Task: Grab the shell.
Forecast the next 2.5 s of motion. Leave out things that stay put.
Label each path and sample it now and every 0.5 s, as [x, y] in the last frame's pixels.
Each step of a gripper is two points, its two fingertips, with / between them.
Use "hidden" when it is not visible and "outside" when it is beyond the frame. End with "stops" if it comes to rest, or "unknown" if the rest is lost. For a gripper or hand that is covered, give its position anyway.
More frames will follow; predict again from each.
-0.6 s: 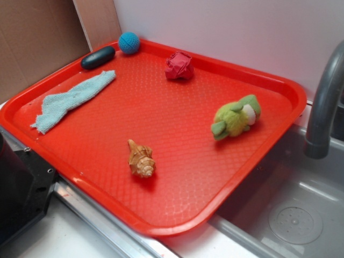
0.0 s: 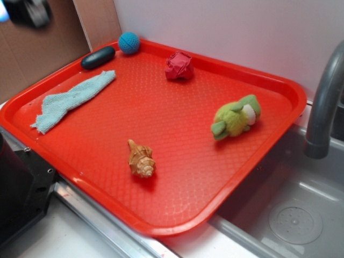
tan spiral seashell: [141, 160] [142, 160] [145, 161] [141, 164] [123, 153] [63, 64]
robot's right gripper: [11, 7]/[41, 13] [95, 119]/[138, 122] [141, 148]/[184, 154] [135, 162]/[177, 173] [127, 146]/[157, 157] [65, 37]/[87, 44]

